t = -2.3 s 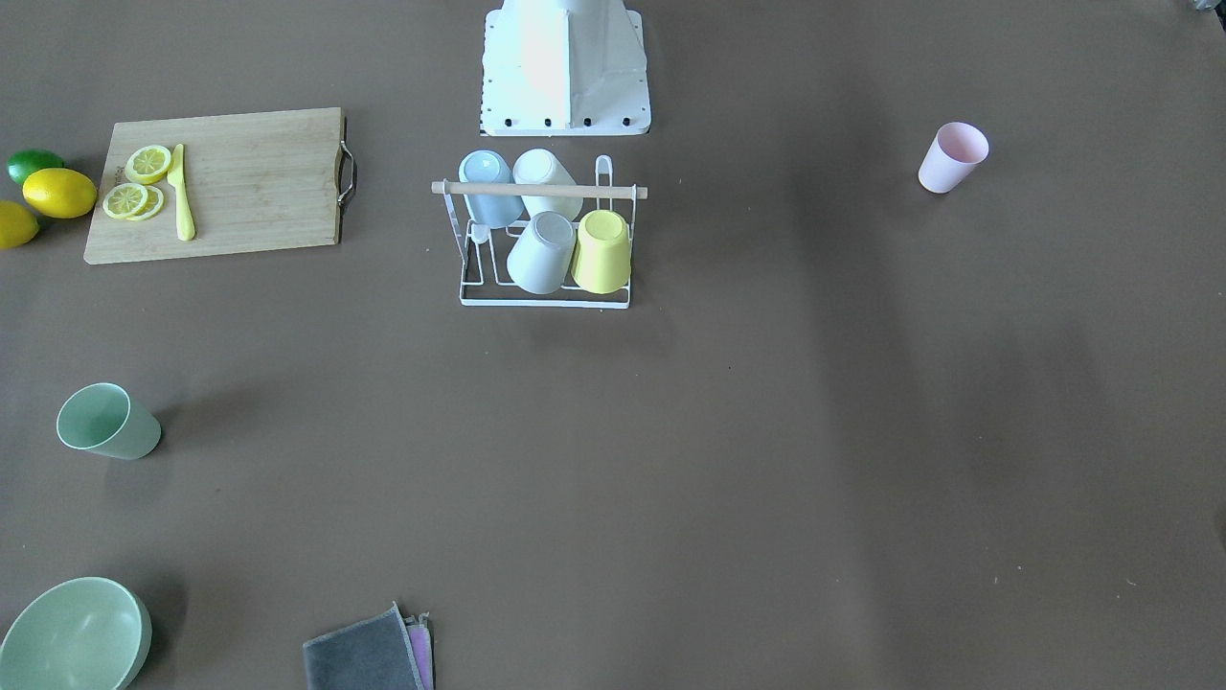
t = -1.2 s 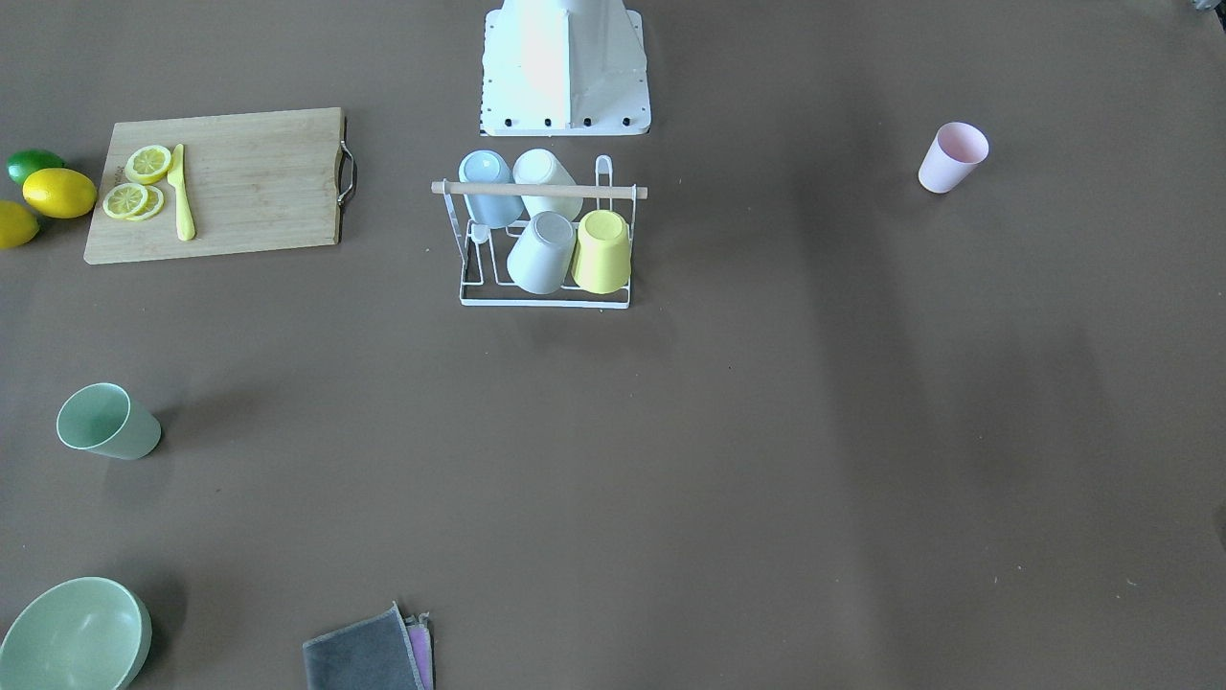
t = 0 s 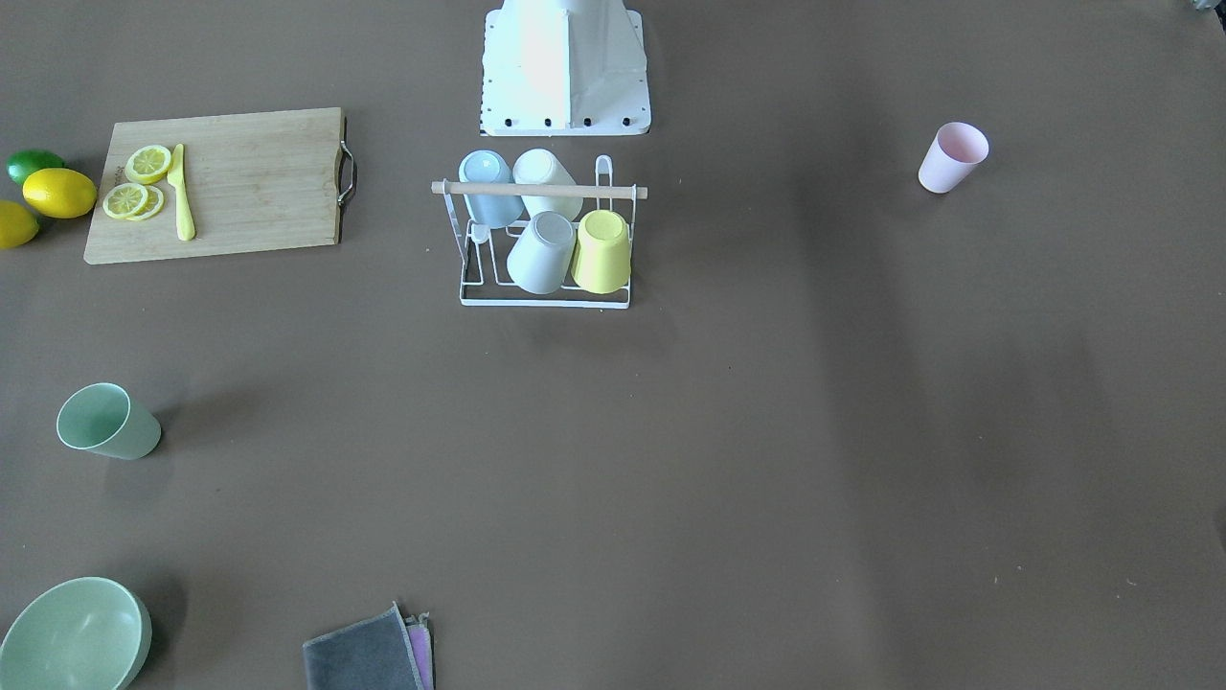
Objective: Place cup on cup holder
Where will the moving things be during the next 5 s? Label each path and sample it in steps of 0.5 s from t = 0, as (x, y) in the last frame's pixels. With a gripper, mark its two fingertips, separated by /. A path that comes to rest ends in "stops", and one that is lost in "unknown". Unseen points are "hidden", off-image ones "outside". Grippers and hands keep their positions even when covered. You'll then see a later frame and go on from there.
robot's left gripper: outside outside outside/(1207, 188) outside/(1156, 210) (1170, 217)/(1081, 205) (1086, 195)/(1009, 172) (1013, 182)/(957, 147) (973, 182)/(927, 142) (949, 175)/(911, 134) (957, 170)/(921, 128) (964, 174)/(929, 132)
robot's right gripper: outside outside outside outside outside outside outside outside outside (64, 371)/outside (116, 355)/(22, 395)

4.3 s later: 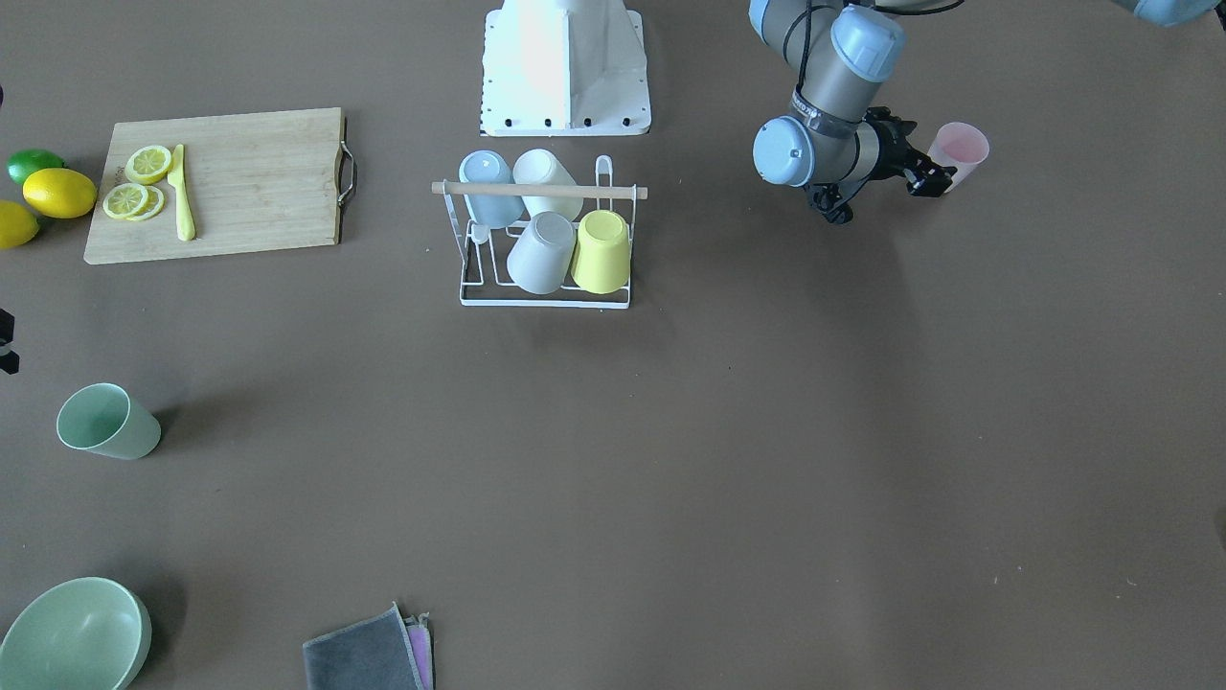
robot's left gripper: (952, 170)/(915, 128) (960, 171)/(925, 130) (968, 177)/(934, 136) (971, 181)/(937, 140) (979, 180)/(945, 140) stops
robot's right gripper: (16, 368)/outside (94, 365)/outside (130, 346)/(43, 395) (137, 329)/(65, 387) (138, 352)/(72, 415) (141, 398)/(81, 467) (159, 396)/(105, 463) (164, 396)/(113, 463) (151, 395)/(106, 464) (146, 390)/(101, 459) (132, 388)/(89, 456)

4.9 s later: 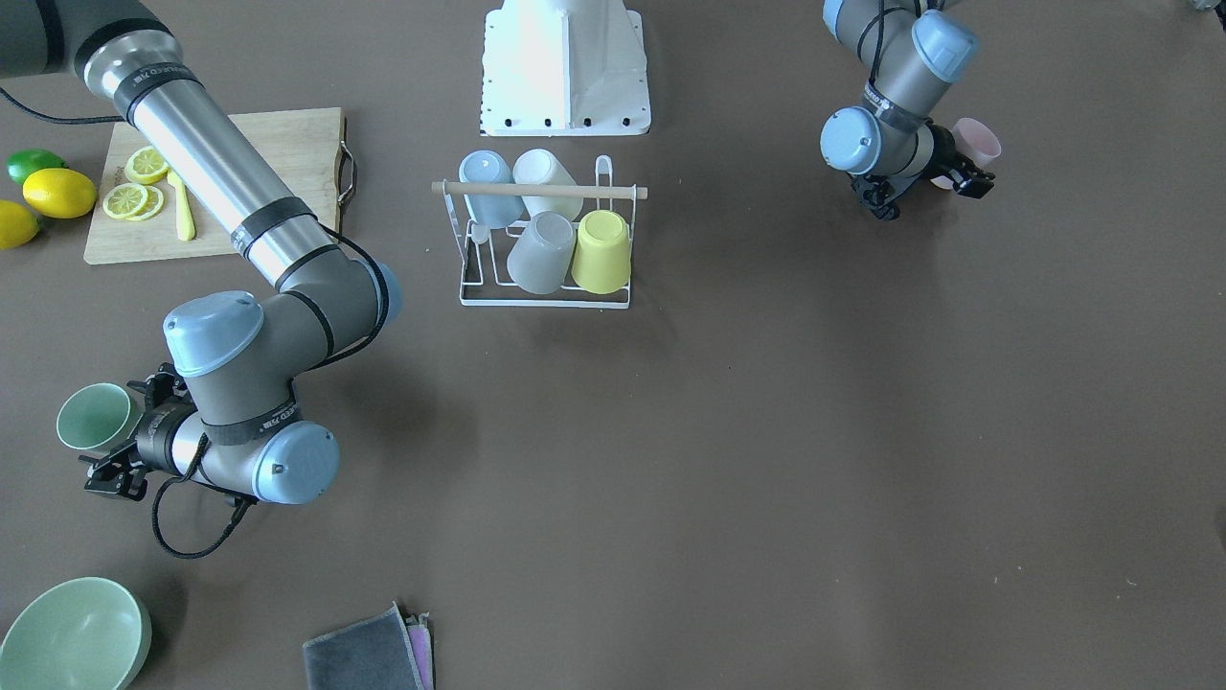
mint green cup: (107, 422) (105, 422) (103, 422) (96, 420) (153, 383) (211, 346) (268, 315) (324, 291) (368, 278) (362, 274) (391, 254)
pink cup: (965, 151) (964, 151) (964, 152) (964, 153) (977, 177) (991, 201) (1007, 222) (1023, 241) (1030, 259) (978, 271) (893, 244)
robot's left gripper: (989, 176)/(953, 139) (983, 179)/(948, 142) (981, 179)/(948, 144) (979, 176)/(950, 146) (986, 172)/(957, 143) (1008, 212)/(971, 183) (1027, 245)/(979, 216) (1062, 263)/(1003, 236) (1065, 284)/(1002, 258) (1001, 308)/(946, 274) (924, 312)/(881, 273)
robot's right gripper: (134, 388)/(91, 456) (117, 387)/(75, 456) (110, 388)/(71, 454) (102, 390)/(71, 445) (105, 381)/(73, 434) (181, 337)/(148, 390) (267, 277)/(237, 329) (339, 257)/(310, 310) (378, 256)/(347, 311) (381, 254)/(352, 311) (402, 248)/(376, 304)

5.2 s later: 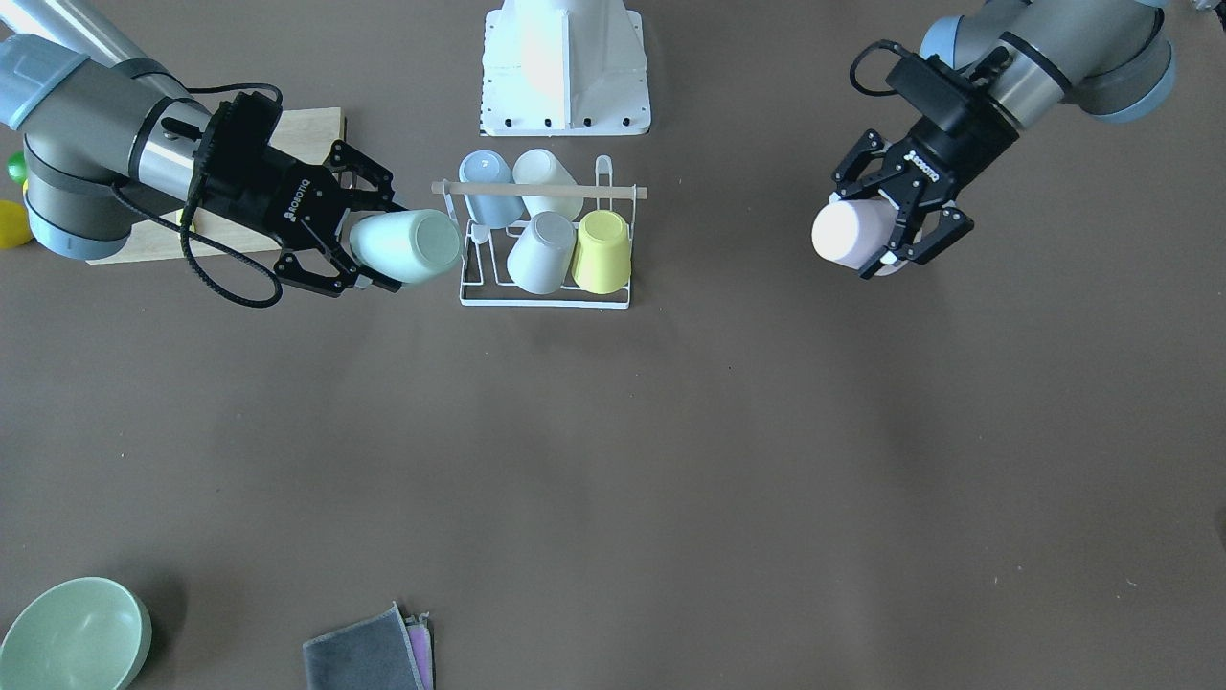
mint green cup: (404, 245) (450, 223) (470, 214) (473, 213) (474, 215) (477, 232) (480, 248) stops
pink cup: (856, 232) (765, 121) (691, 87) (626, 98) (605, 101) (605, 106) (605, 111) (605, 118) (601, 123) (598, 128) (598, 135)
robot's left gripper: (860, 275)/(824, 234) (733, 140)/(716, 97) (676, 98)/(667, 56) (603, 117)/(598, 75) (583, 113)/(581, 79) (588, 113)/(585, 85) (585, 124)/(582, 95) (585, 130)/(583, 100) (581, 136)/(579, 106) (577, 142)/(575, 112) (578, 150)/(574, 120)
robot's right gripper: (426, 231)/(402, 287) (476, 207)/(459, 259) (487, 198)/(473, 249) (490, 198)/(477, 248) (490, 200)/(476, 250) (490, 194)/(474, 254) (484, 190)/(465, 260) (446, 197)/(426, 270) (328, 211)/(293, 286) (160, 288)/(93, 341) outside

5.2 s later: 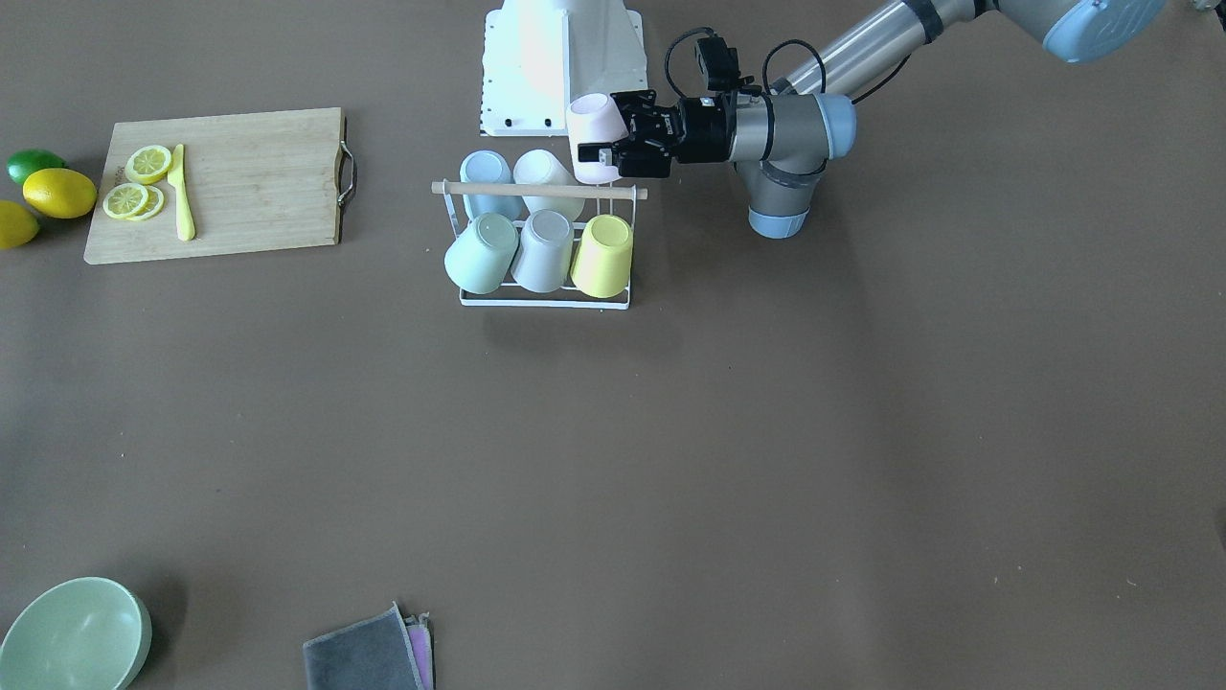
pink cup: (598, 138) (599, 148) (603, 179) stops
robot's left gripper: (578, 152)/(574, 121) (579, 155)/(575, 123) (585, 162)/(579, 121) (591, 167)/(582, 121) (601, 217)/(583, 167) (646, 323)/(615, 269) (760, 412)/(711, 365) (910, 410)/(847, 376) (1116, 372)/(1022, 353) (1216, 311)/(1119, 305) outside

